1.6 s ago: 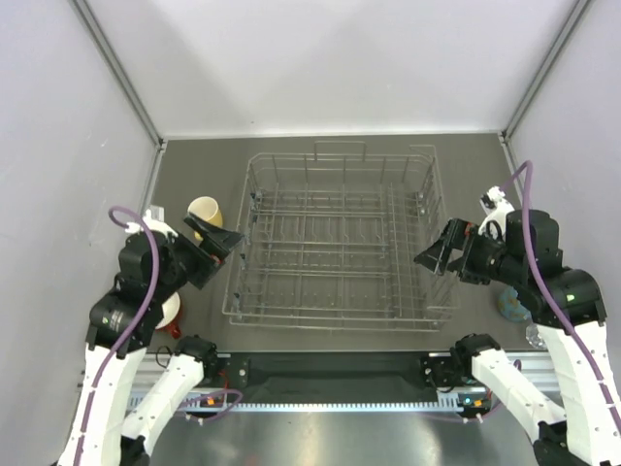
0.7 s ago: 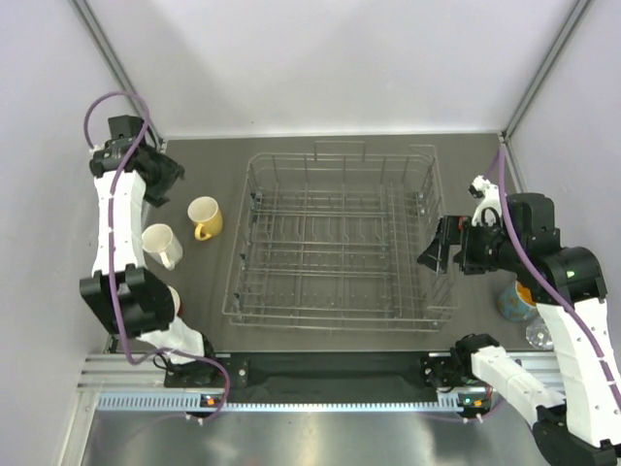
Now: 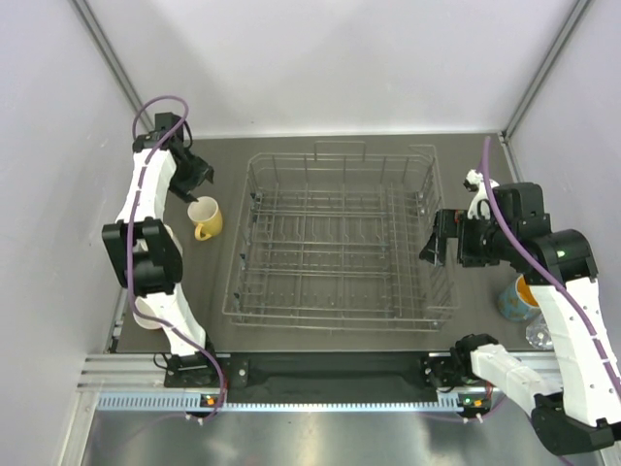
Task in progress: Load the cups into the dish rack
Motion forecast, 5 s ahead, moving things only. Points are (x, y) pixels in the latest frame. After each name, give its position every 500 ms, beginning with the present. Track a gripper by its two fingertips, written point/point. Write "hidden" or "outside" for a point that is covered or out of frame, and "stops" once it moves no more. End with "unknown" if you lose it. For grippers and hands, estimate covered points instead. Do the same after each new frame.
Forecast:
yellow mug: (205, 217) (204, 217) (202, 217) (200, 212) (203, 181) (223, 151) (261, 155) (284, 168) (280, 166) (283, 165) (287, 165)
wire dish rack: (340, 238) (340, 238) (340, 238) (340, 238) (340, 238) (335, 237) (321, 235) (305, 234) (308, 234) (315, 235) (324, 237)
robot's left gripper: (197, 201)/(210, 184) (205, 209)/(215, 197) (210, 204)/(211, 203) (210, 203)/(211, 202) (206, 166)/(206, 164) (211, 136)/(211, 134) (256, 142)/(256, 141) (261, 154)/(261, 153) (256, 156)/(256, 154) (261, 154)/(260, 152) (267, 152)/(266, 151)
robot's right gripper: (422, 255)/(458, 254) (423, 251)/(459, 253) (424, 250)/(460, 253) (423, 250)/(459, 253) (424, 253)/(459, 255) (416, 254)/(450, 253) (387, 251)/(416, 246) (375, 230)/(399, 223) (380, 246)/(399, 245) (379, 252)/(396, 251) (399, 246)/(419, 246)

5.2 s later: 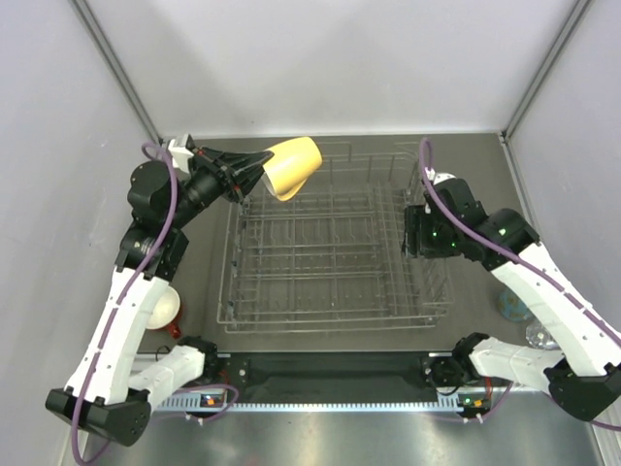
yellow mug: (292, 167) (326, 162) (366, 157) (378, 171) (375, 183) (373, 189) (374, 193) (372, 194) (374, 190) (377, 186) (381, 184)
robot's left gripper: (272, 154)/(271, 152) (305, 148)/(304, 146) (340, 144)/(339, 143) (350, 156)/(349, 155) (347, 171)/(346, 169) (342, 175)/(341, 174) (347, 183)/(346, 181) (341, 191)/(339, 189) (320, 227)/(293, 198) (290, 241)/(289, 219) (280, 199)/(310, 193)
robot's right gripper: (406, 248)/(429, 247) (375, 225)/(403, 214) (350, 227)/(363, 205) (366, 228)/(374, 202) (363, 225)/(366, 209) (370, 223)/(371, 207) (367, 222)/(367, 214) (366, 230)/(366, 227) (370, 221)/(370, 219) (378, 203)/(380, 203) (377, 208)/(380, 208)

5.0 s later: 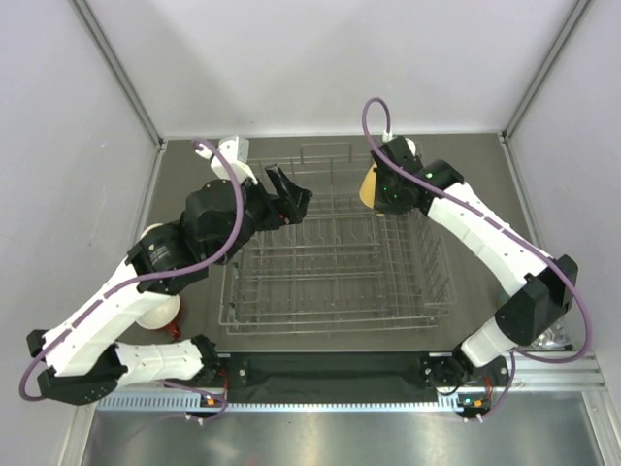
yellow mug: (382, 185) (393, 200) (403, 205) stops
robot's left gripper: (278, 197)/(309, 192) (259, 175)/(297, 181) (241, 165)/(277, 169) (238, 164)/(272, 166) (235, 166)/(268, 167) (233, 166)/(266, 167) (231, 166)/(265, 166) (246, 192)/(273, 187) (235, 230)/(258, 219) (189, 205)/(212, 190) (164, 217)/(186, 203)
robot's right gripper: (379, 208)/(382, 209) (391, 222)/(394, 222) (402, 227)/(405, 227) (401, 230)/(404, 230) (401, 231)/(404, 231) (396, 226)/(405, 226) (391, 227)/(407, 228) (365, 237)/(386, 235) (360, 260)/(380, 257) (364, 275)/(385, 267) (354, 269)/(375, 257)

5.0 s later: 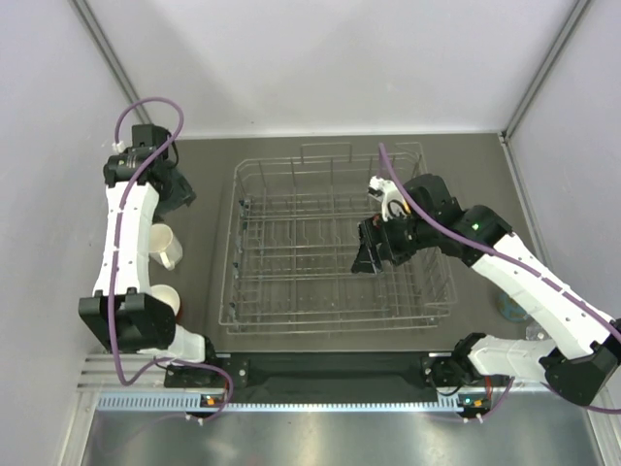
white mug: (162, 246) (162, 246) (162, 246) (163, 246) (167, 229) (220, 171) (312, 173) (362, 167) (368, 165) (369, 163) (374, 161)
robot's left gripper: (162, 219)/(185, 205) (161, 232)/(182, 220) (163, 238)/(180, 229) (171, 243)/(178, 239) (177, 228)/(178, 227) (214, 147)/(215, 146) (312, 160)/(313, 159) (357, 154)/(358, 153) (359, 154)/(359, 153) (356, 151)/(356, 150) (362, 152)/(362, 151)
robot's right gripper: (353, 269)/(375, 258) (352, 278)/(371, 263) (358, 282)/(377, 266) (362, 280)/(384, 264) (363, 273)/(387, 260) (357, 260)/(382, 249) (356, 251)/(382, 244) (369, 254)/(391, 248) (366, 238)/(384, 233) (361, 195)/(376, 200) (360, 179)/(367, 187)

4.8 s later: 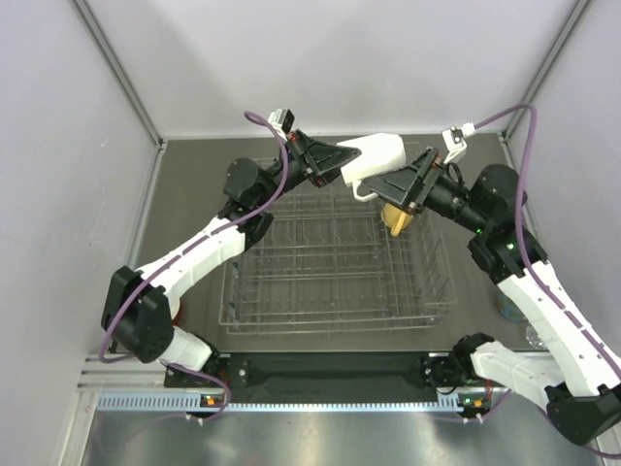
white mug: (372, 162) (377, 160) (382, 158) (383, 183) (394, 221) (403, 228) (408, 234) (409, 237) (409, 239) (409, 241) (409, 247)
robot's left gripper: (360, 151)/(359, 150) (370, 149)/(370, 148) (372, 149)/(371, 148) (336, 170)/(339, 154) (270, 159)/(283, 147) (256, 169)/(272, 157) (256, 169)/(271, 156) (254, 168)/(269, 155) stops
robot's right gripper: (365, 179)/(372, 187) (358, 180)/(363, 186) (365, 181)/(366, 182) (372, 201)/(374, 202) (390, 245)/(393, 246) (403, 255)/(406, 255) (407, 253)/(410, 253) (406, 252)/(409, 252) (403, 263)/(407, 263) (407, 260)/(410, 260) (409, 259)/(412, 259)

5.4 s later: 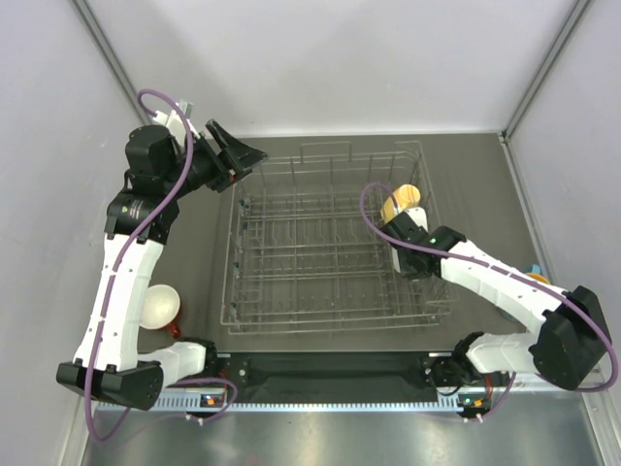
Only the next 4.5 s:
robot's left gripper: (251, 167)/(266, 154) (250, 167)/(265, 154) (251, 170)/(265, 155) (251, 172)/(265, 157) (244, 179)/(259, 164) (209, 211)/(227, 193) (168, 241)/(186, 221) (153, 284)/(168, 265) (160, 300)/(174, 283) (162, 296)/(175, 281)
robot's right gripper: (413, 272)/(416, 272) (411, 269)/(414, 269) (409, 270)/(412, 270) (399, 272)/(417, 270) (394, 261)/(417, 260) (391, 257)/(418, 253) (375, 251)/(400, 242) (372, 247)/(397, 237) (369, 241)/(394, 231) (365, 238)/(390, 227)

